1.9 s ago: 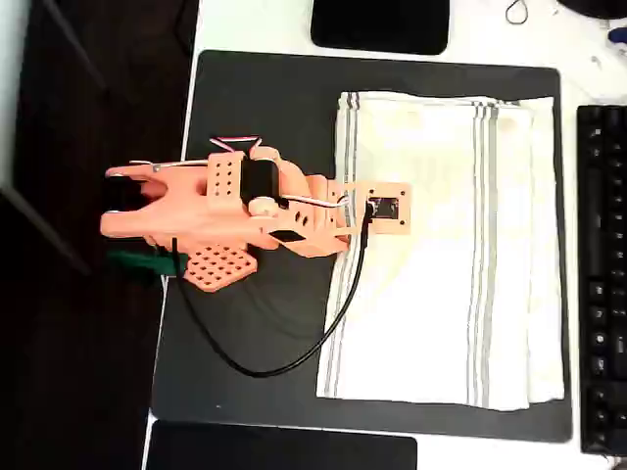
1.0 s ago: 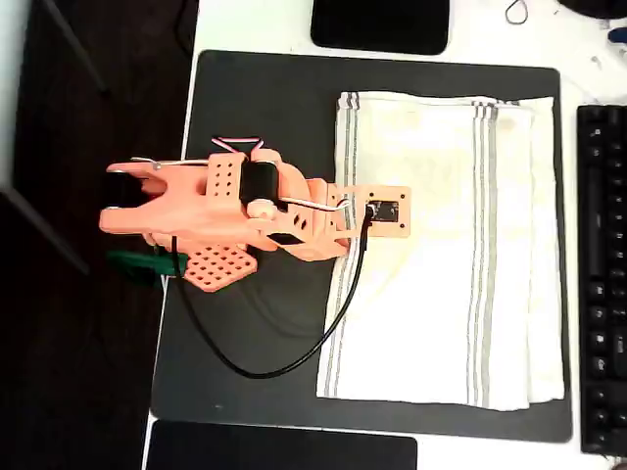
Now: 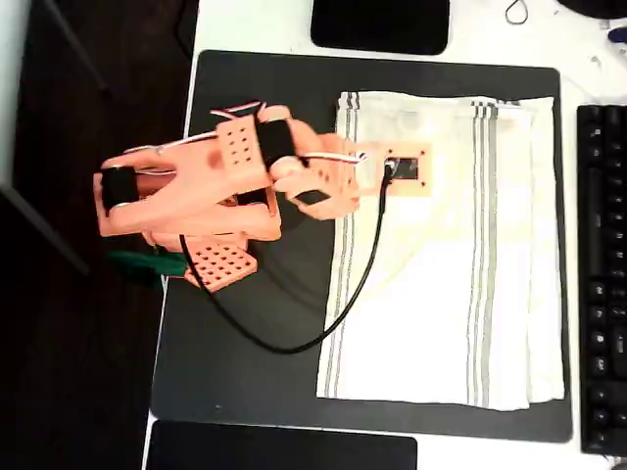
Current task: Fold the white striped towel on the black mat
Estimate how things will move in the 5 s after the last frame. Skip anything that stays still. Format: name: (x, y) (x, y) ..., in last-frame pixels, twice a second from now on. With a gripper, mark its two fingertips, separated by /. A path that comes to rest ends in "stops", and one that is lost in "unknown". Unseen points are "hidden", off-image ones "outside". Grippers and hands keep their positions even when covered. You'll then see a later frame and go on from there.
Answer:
white striped towel: (444, 251) (444, 251) (444, 251) (444, 251) (444, 251) (444, 236) (444, 235) (444, 237) (444, 238) (444, 264) (444, 305)
gripper: (320, 183)/(320, 184) (359, 134)/(359, 135) (385, 96)/(384, 104) (395, 103)/(395, 122) (394, 113)/(394, 115) (399, 112)/(396, 137) (407, 96)/(405, 121) (406, 102)/(406, 104) (414, 95)/(414, 96) (410, 161)/(409, 163) (423, 273)/(423, 275)

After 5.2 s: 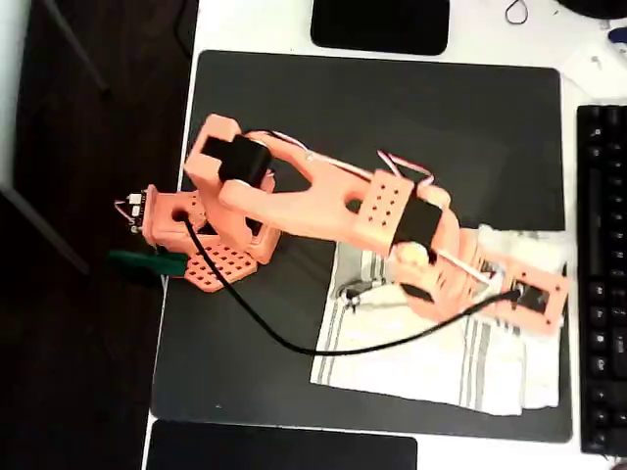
white striped towel: (445, 319) (445, 329) (445, 333) (451, 327) (457, 322) (458, 302) (451, 261) (448, 244) stops
gripper: (420, 294)/(420, 296) (418, 357)/(413, 367) (390, 338)/(377, 362) (375, 273)/(370, 307) (400, 260)/(399, 264) (432, 214)/(432, 215) (403, 180)/(403, 182) (402, 174)/(400, 192) (435, 201)/(429, 217) (462, 231)/(461, 233) (536, 296)/(534, 299)

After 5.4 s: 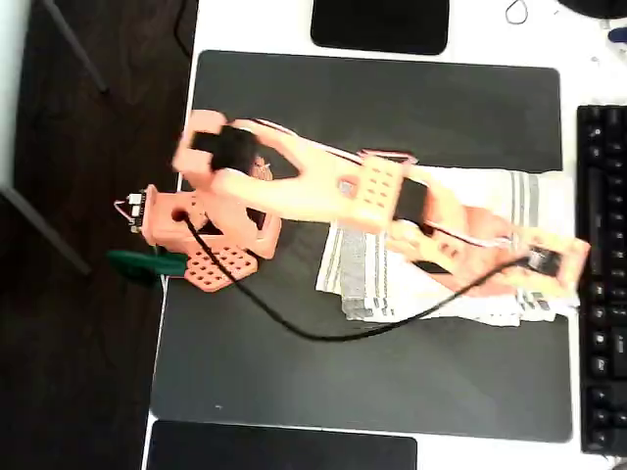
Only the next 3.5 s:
gripper: (481, 267)/(481, 267) (389, 233)/(389, 233) (342, 218)/(342, 219) (315, 230)/(315, 231) (302, 233)/(302, 233) (300, 235)/(300, 235) stops

